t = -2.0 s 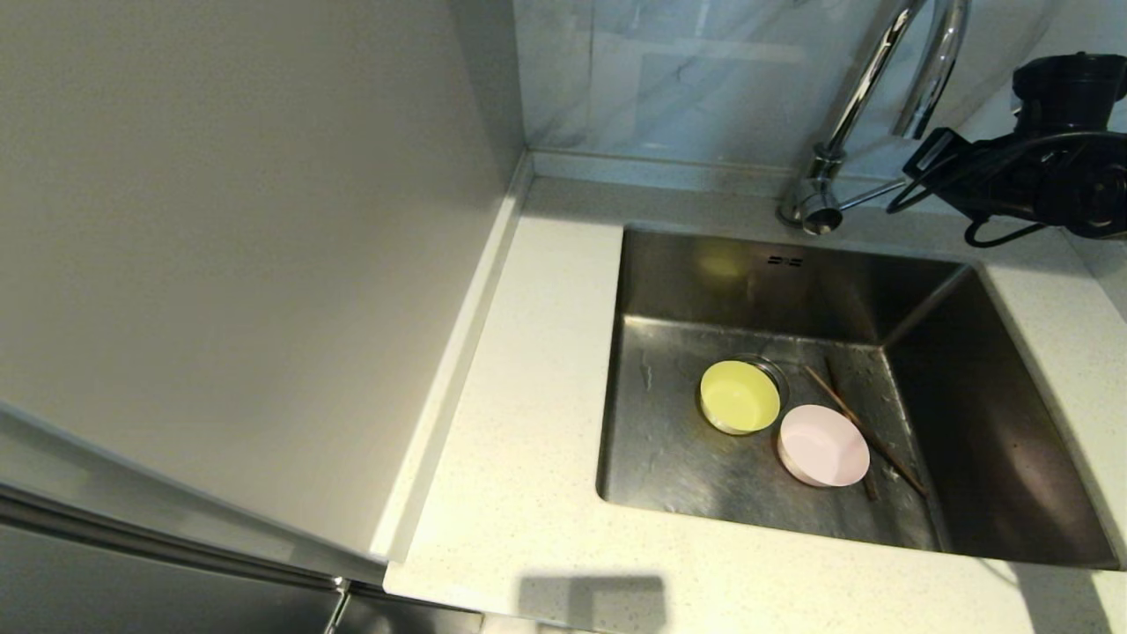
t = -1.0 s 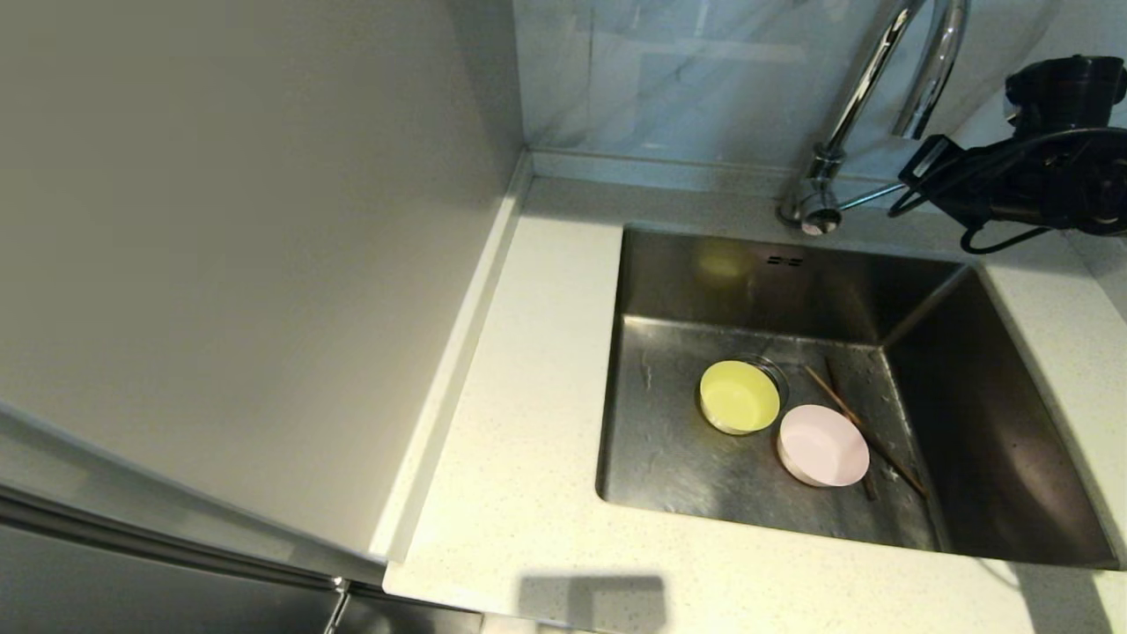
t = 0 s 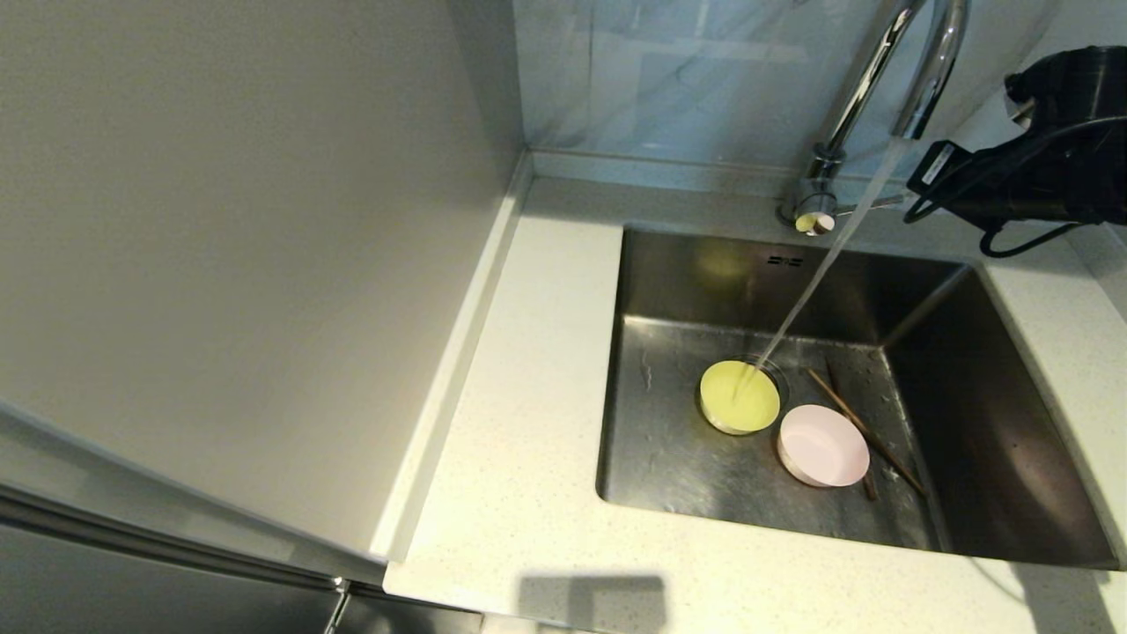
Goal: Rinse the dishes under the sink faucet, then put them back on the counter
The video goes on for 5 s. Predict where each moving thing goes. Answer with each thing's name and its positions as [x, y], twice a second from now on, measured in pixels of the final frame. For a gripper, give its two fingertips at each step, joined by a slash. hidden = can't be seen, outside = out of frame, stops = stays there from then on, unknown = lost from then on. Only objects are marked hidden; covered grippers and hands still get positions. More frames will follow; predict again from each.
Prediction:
robot's right gripper: [908, 189]/[909, 190] [966, 151]/[968, 151] [1093, 216]/[1096, 215] [1119, 258]/[1122, 258] outside outside outside outside outside stops

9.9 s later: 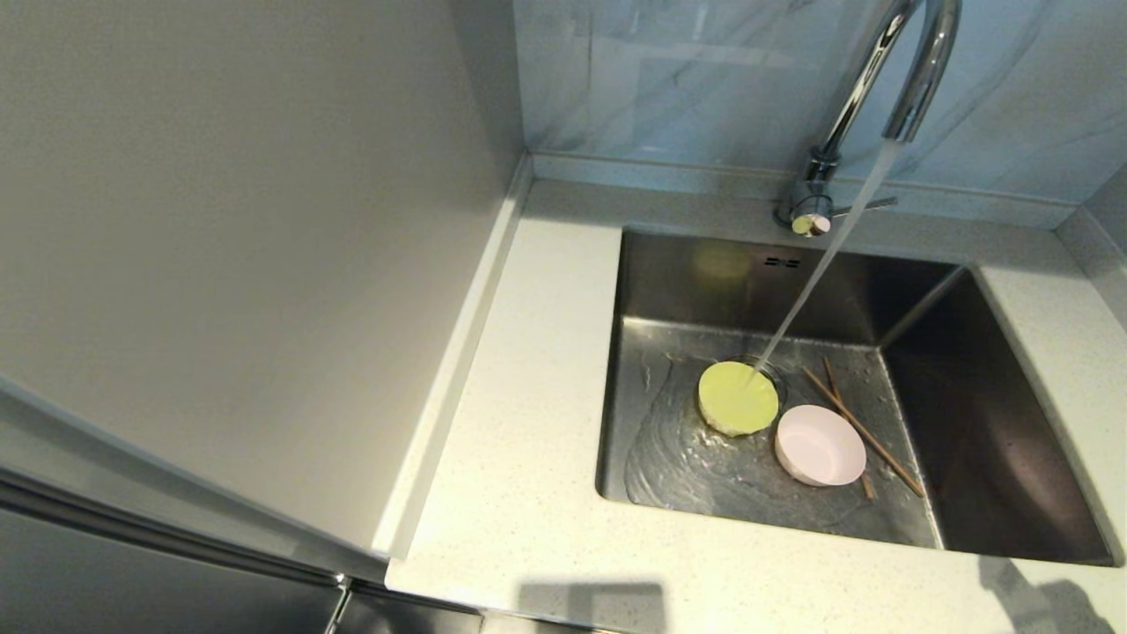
robot's right gripper: outside [1082, 258]/[1084, 259] [1011, 241]/[1013, 242] [953, 230]/[954, 232] [926, 236]/[928, 237] [899, 205]/[900, 206] [886, 207]/[887, 208] [877, 205]/[878, 206] [869, 198]/[870, 199] [887, 194]/[888, 196] [901, 197]/[902, 198]

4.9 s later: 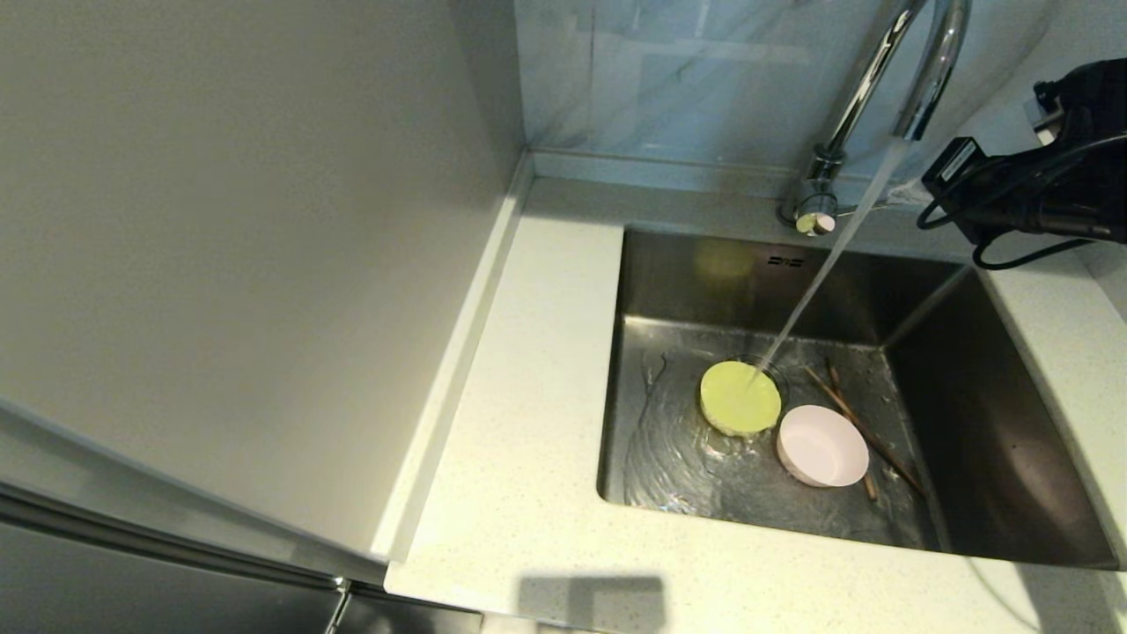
robot's right gripper: [900, 195]/[901, 197] [905, 207]/[906, 208] [900, 209]/[901, 210] [892, 204]/[893, 205] [883, 189]/[884, 190] [861, 177]/[862, 178] [867, 188]/[868, 189] [955, 255]/[957, 256] [1013, 345]/[1015, 345] [982, 388]/[1003, 384] [894, 416]/[942, 400]

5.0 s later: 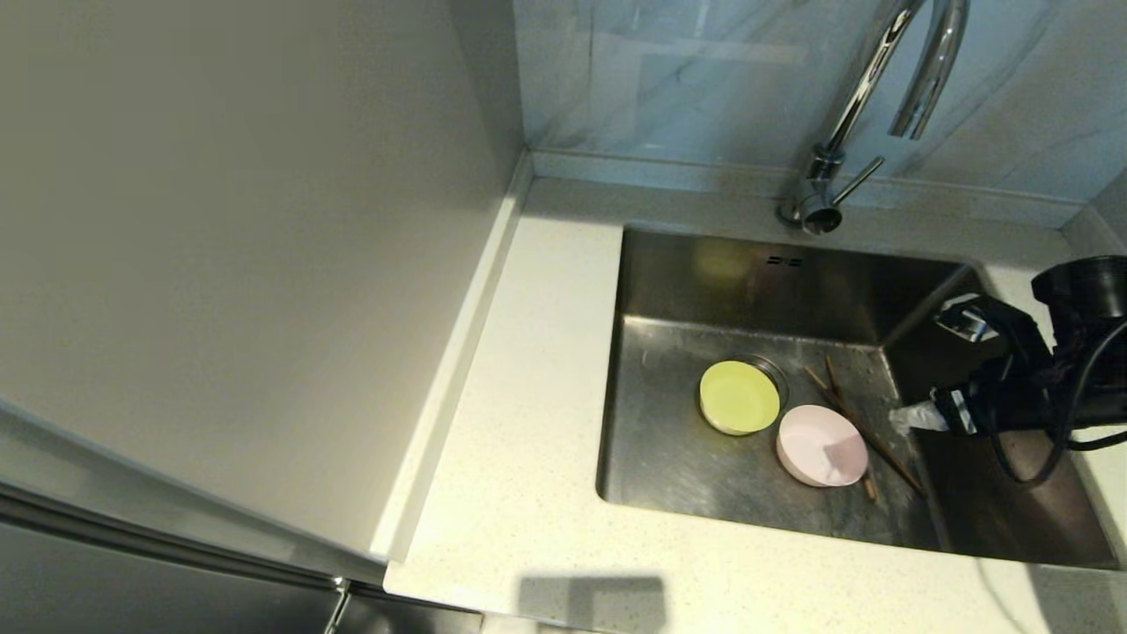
pink bowl: [822, 446] [822, 446] [822, 446] [822, 446] [822, 446] [823, 444] [826, 412] [910, 319] [994, 226] [1070, 146] [1111, 120]
robot's right gripper: [894, 416]/[942, 400] [841, 422]/[893, 400] [825, 415]/[877, 390] [817, 432]/[868, 405] [812, 435]/[863, 409] [828, 430]/[850, 419] [854, 402]/[855, 401] [909, 357]/[911, 356] [995, 261]/[996, 261] outside outside

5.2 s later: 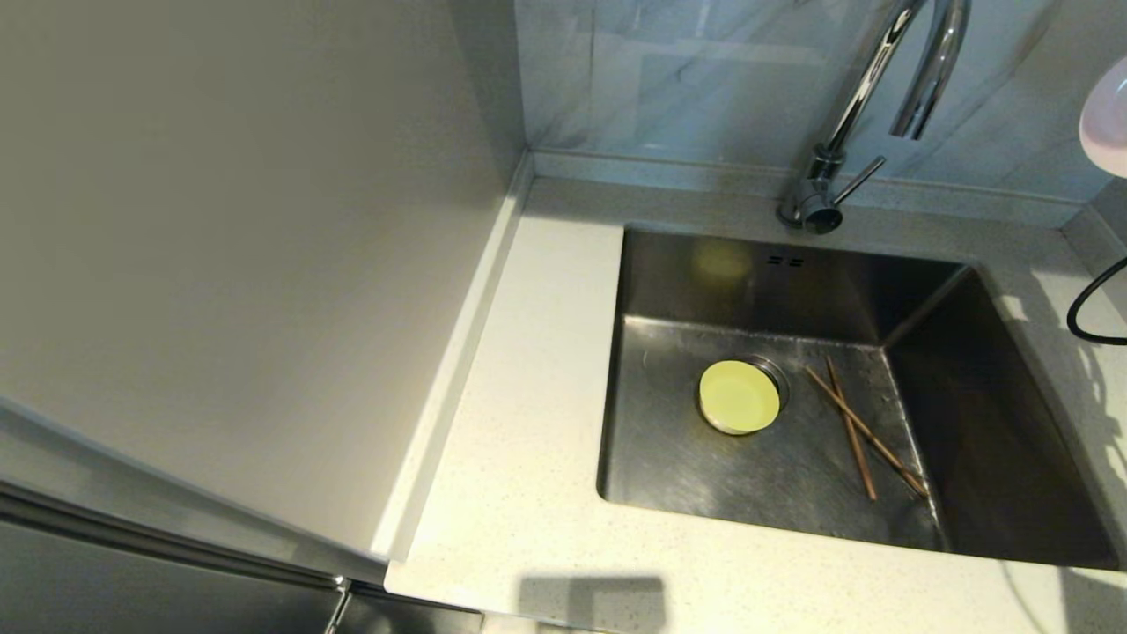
pink bowl: [1125, 109] [1125, 121] [1120, 222] [1111, 292] [1110, 302] [1110, 315] stops
robot's right gripper: outside outside outside outside outside outside outside outside outside outside [1111, 402]/outside

